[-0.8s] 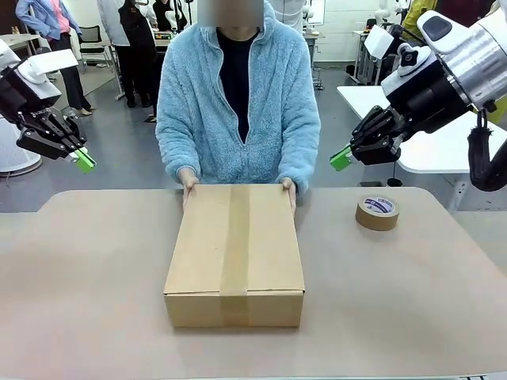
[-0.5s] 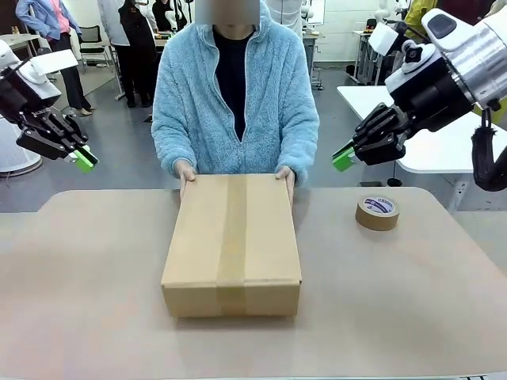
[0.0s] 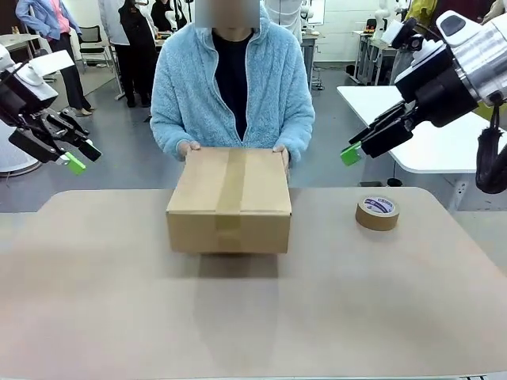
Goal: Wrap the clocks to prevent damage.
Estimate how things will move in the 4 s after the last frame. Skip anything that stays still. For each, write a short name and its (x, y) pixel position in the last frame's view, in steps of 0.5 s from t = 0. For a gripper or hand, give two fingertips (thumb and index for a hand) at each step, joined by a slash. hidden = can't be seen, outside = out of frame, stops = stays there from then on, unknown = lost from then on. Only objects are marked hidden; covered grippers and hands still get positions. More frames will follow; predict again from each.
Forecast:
taped cardboard box: (230, 200) (285, 167) (342, 131) (375, 114) (405, 117) (422, 119) (433, 121) (444, 123) (448, 124)
hand on the left: (197, 147)/(185, 164) (229, 128)/(228, 154) (284, 111)/(296, 123) (333, 106)/(350, 116) (372, 112)/(385, 120) (395, 119)/(413, 128) (407, 122)/(425, 130) (419, 125)/(437, 133) (423, 127)/(442, 135)
hand on the right: (275, 150)/(287, 172) (299, 127)/(307, 142) (322, 100)/(334, 108) (332, 90)/(341, 97) (353, 92)/(363, 99) (369, 95)/(378, 101) outside outside outside
robot's left gripper: (78, 172)/(99, 156) (76, 173)/(100, 154) (75, 173)/(99, 154) (75, 173)/(99, 154) (79, 160)/(96, 145) (78, 145)/(91, 131) (73, 126)/(86, 117) (59, 115)/(79, 109) (60, 115)/(79, 109)
robot's right gripper: (356, 144)/(345, 160) (356, 148)/(342, 165) (355, 149)/(342, 166) (355, 148)/(342, 165) (367, 129)/(357, 139) (375, 121)/(383, 128) (379, 122)/(389, 130) stops

